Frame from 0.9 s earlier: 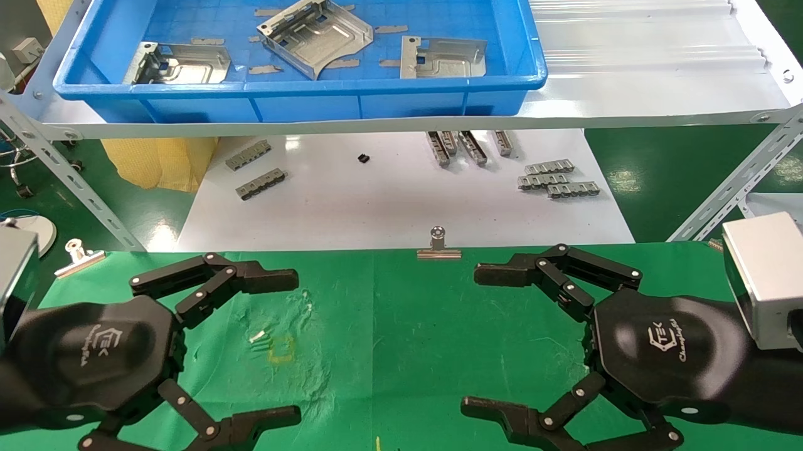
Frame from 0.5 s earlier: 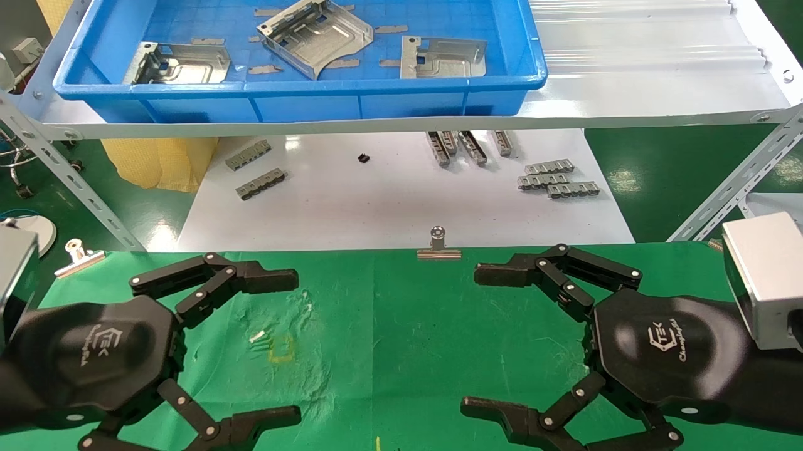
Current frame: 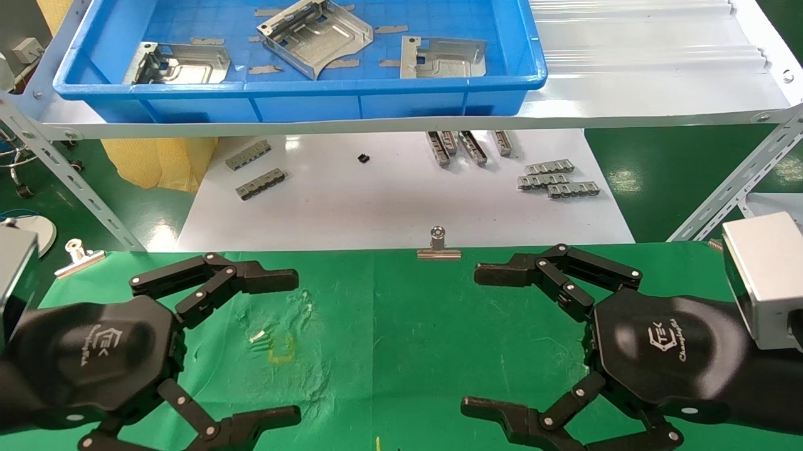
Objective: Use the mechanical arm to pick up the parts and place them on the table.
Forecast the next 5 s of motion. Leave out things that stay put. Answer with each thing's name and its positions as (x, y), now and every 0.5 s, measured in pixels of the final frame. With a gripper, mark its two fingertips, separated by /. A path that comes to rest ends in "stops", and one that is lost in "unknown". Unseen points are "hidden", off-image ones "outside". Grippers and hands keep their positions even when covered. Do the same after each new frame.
large stamped metal plate: (315, 36) (315, 36) (315, 36) (315, 36) (315, 36) (315, 36) (315, 36) (315, 36) (315, 36) (321, 10) (341, 26)
robot's left gripper: (295, 401)/(294, 290) (295, 401)/(294, 290) (295, 401)/(294, 290) (295, 401)/(294, 290) (302, 347)/(297, 245) (326, 63)/(291, 8) (324, 18)/outside (312, 22)/outside (308, 29)/(283, 10) (303, 2)/outside outside
robot's right gripper: (512, 389)/(512, 286) (511, 388)/(511, 287) (504, 377)/(505, 293) (494, 354)/(495, 308) (490, 336)/(491, 324) (490, 332)/(491, 327) (490, 332)/(491, 327) (490, 336)/(491, 324) (494, 355)/(496, 308) (505, 379)/(506, 292) (512, 388)/(512, 286)

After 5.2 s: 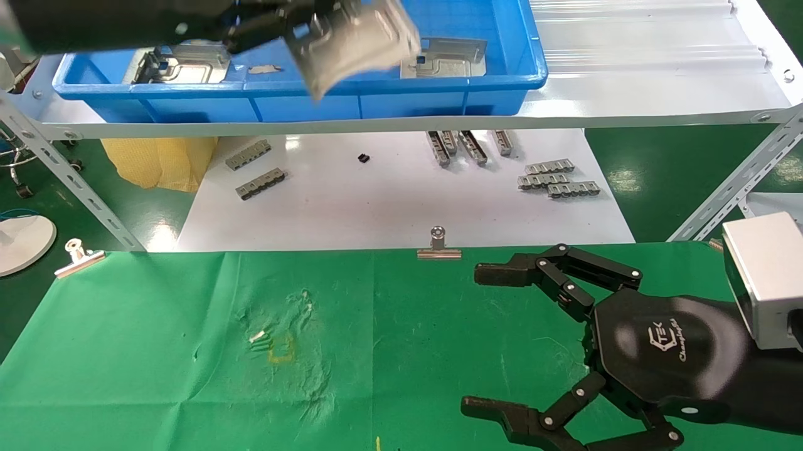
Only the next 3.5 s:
large stamped metal plate: (353, 44) (289, 218) (269, 355) (276, 336) stops
robot's left gripper: outside (289, 166)/(287, 156) (279, 305)/(280, 296) (282, 302)/(283, 291) (284, 284)/(282, 257) (285, 288)/(278, 241) (292, 287)/(280, 228) (295, 293)/(282, 228)

